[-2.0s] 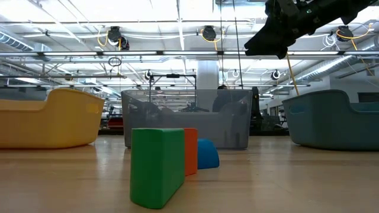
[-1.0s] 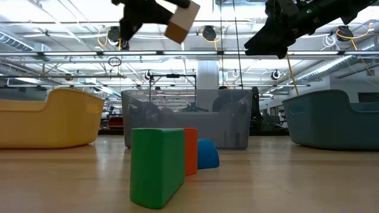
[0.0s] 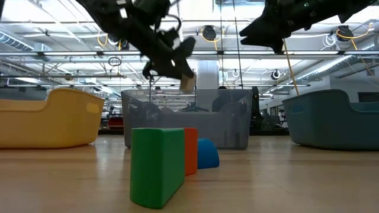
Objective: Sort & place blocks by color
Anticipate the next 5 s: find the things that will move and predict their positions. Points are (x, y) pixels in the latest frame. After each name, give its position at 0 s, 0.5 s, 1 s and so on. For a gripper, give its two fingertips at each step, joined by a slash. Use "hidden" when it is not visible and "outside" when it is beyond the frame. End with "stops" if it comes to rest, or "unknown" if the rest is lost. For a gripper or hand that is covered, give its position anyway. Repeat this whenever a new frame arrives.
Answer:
natural wooden block: (188, 82) (186, 103) hidden hidden hidden hidden hidden hidden hidden hidden hidden
robot's left gripper: (186, 78)/(192, 75) (185, 98)/(191, 96) (178, 107)/(191, 101) (196, 75)/(203, 67) (213, 47)/(216, 37) (219, 32)/(221, 19) (218, 5)/outside outside outside outside outside
robot's right gripper: (240, 35)/(242, 42) (238, 29)/(240, 37) (239, 31)/(240, 39) (245, 15)/(243, 29) (246, 10)/(244, 25) outside/(246, 8) outside outside/(273, 14) outside/(367, 7) outside outside

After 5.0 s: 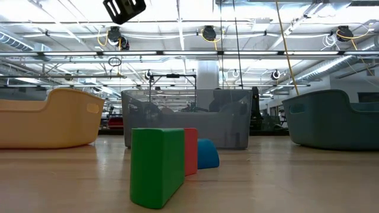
robot's left gripper: outside outside outside outside outside outside outside (182, 3)/outside (182, 4)/outside stops

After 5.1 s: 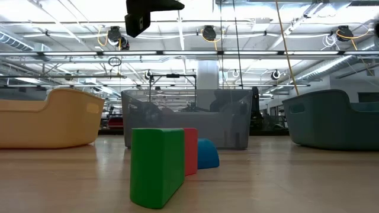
blue rectangular block: hidden hidden hidden hidden hidden (199, 0) (200, 1) (198, 4) (179, 57) (178, 81) (182, 113)
robot's left gripper: (183, 6)/outside (194, 2)/outside outside outside (194, 2)/outside (196, 4)/outside (199, 3)/outside (198, 9)/(200, 6) (175, 60)/(177, 57) (173, 95)/(175, 92) (171, 95)/(173, 91)
robot's right gripper: outside outside outside outside outside outside outside outside/(217, 11) (234, 15)/(240, 30) (231, 25)/(238, 38) (232, 26)/(238, 39)

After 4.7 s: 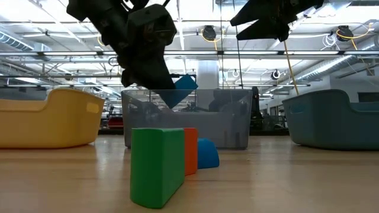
blue rectangular block: (178, 91) (185, 127) (186, 134) stops
robot's left gripper: (172, 95)/(175, 92) (172, 95)/(175, 89) (178, 70)/(176, 54) (118, 27)/outside outside outside outside outside outside outside/(4, 22) (131, 26)/(137, 17)
robot's right gripper: (232, 26)/(238, 39) (232, 26)/(238, 39) (231, 23)/(237, 37) (231, 24)/(237, 37) (231, 24)/(237, 37) (231, 24)/(237, 37) (231, 24)/(237, 37) (231, 24)/(237, 37) (231, 24)/(237, 37) (231, 24)/(237, 37) (224, 3)/(230, 23)

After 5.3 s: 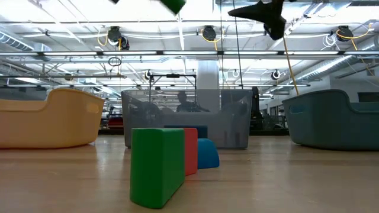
green cylinder block: (169, 1) hidden hidden hidden hidden (243, 10) (279, 39) (323, 68) (360, 93) hidden hidden
robot's left gripper: outside outside outside outside outside outside outside outside (151, 9)/outside (67, 23)/outside outside
robot's right gripper: outside/(228, 15) outside/(234, 3) outside outside outside (239, 1)/(240, 16) (276, 37)/(280, 49) (315, 66)/(320, 76) (361, 92)/(368, 99) (350, 74)/(361, 92) outside/(289, 15)

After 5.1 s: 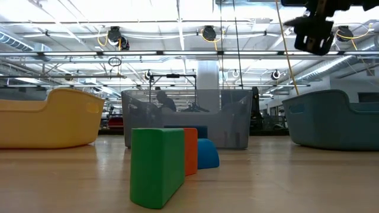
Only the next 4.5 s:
robot's left gripper: outside (34, 31)/outside (126, 37)/(129, 13) (151, 74)/(160, 55) (174, 68)/(187, 44) (161, 80)/(175, 53) (164, 102)/(182, 70) (156, 119)/(196, 59) (163, 147)/(208, 108) (153, 160)/(196, 134)
robot's right gripper: outside/(286, 23) outside/(264, 42) outside/(255, 13) outside/(255, 14) outside/(255, 11) stops

